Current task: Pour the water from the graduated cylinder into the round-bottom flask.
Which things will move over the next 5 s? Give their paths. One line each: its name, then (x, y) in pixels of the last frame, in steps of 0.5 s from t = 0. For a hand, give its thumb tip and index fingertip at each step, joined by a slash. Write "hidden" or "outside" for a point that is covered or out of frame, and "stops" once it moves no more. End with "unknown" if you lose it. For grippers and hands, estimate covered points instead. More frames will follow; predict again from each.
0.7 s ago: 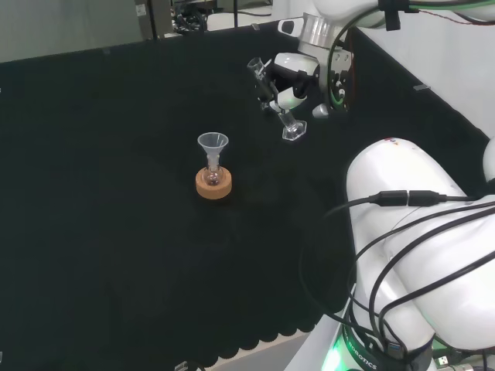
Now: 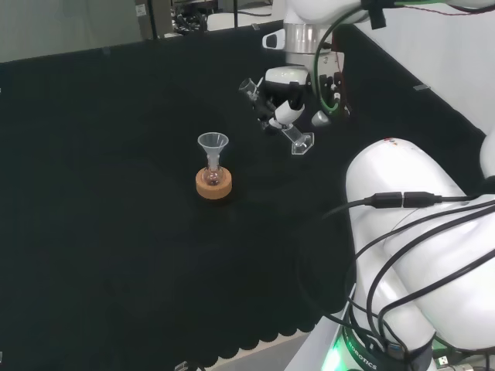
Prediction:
clear graduated cylinder: (275, 115) (263, 127) (260, 132) (262, 133) (261, 134) (260, 134) (260, 134) (261, 134) (263, 134) stops
robot hand: (274, 123)/(261, 114) (262, 135)/(250, 127) (259, 140)/(247, 133) (261, 141)/(249, 134) (259, 142)/(247, 136) (258, 143)/(247, 136) (258, 144)/(247, 136) (259, 143)/(249, 136) (260, 142)/(250, 135) stops

